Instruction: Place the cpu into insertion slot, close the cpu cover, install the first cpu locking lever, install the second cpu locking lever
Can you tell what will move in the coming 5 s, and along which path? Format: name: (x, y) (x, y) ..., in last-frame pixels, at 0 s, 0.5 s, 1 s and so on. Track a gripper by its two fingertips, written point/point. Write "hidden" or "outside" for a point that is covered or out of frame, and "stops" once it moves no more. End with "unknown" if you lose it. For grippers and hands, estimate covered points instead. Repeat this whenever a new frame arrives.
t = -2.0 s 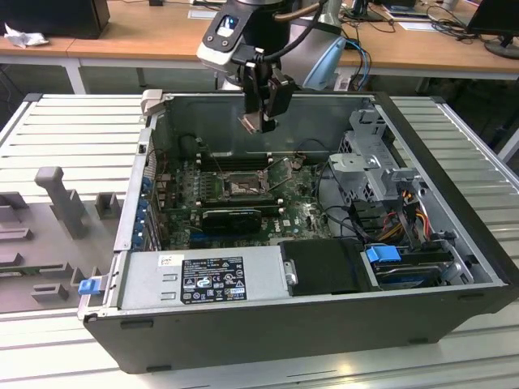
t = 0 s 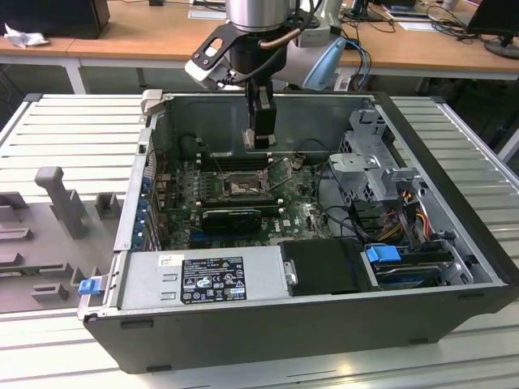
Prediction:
silver square CPU: (259, 138) (259, 140) (259, 141) (259, 143) (259, 145) (258, 147) (258, 150) (256, 158) (253, 163) (250, 166) (248, 169)
gripper: (261, 149)/(257, 132) (261, 151)/(257, 133) (261, 152)/(257, 135) (261, 154)/(257, 137) (261, 156)/(257, 138) (261, 157)/(257, 140) (260, 160)/(256, 142) (258, 167)/(255, 149) (256, 174)/(253, 156) (251, 177)/(249, 160) (249, 180)/(247, 163)

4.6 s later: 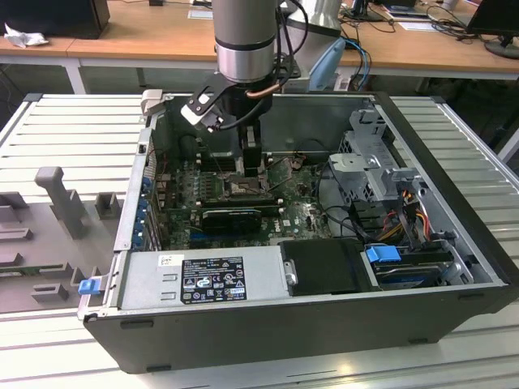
silver square CPU: (250, 166) (248, 170) (246, 174) (244, 178) (244, 181) stops
gripper: (251, 177)/(249, 160) (249, 181)/(247, 164) (246, 186)/(245, 169) (245, 189)/(244, 172) (245, 192)/(243, 175) (245, 193)/(243, 177) (244, 194)/(243, 178) (244, 195)/(243, 179) (244, 195)/(243, 176) (244, 187)/(243, 177) (244, 181)/(244, 180)

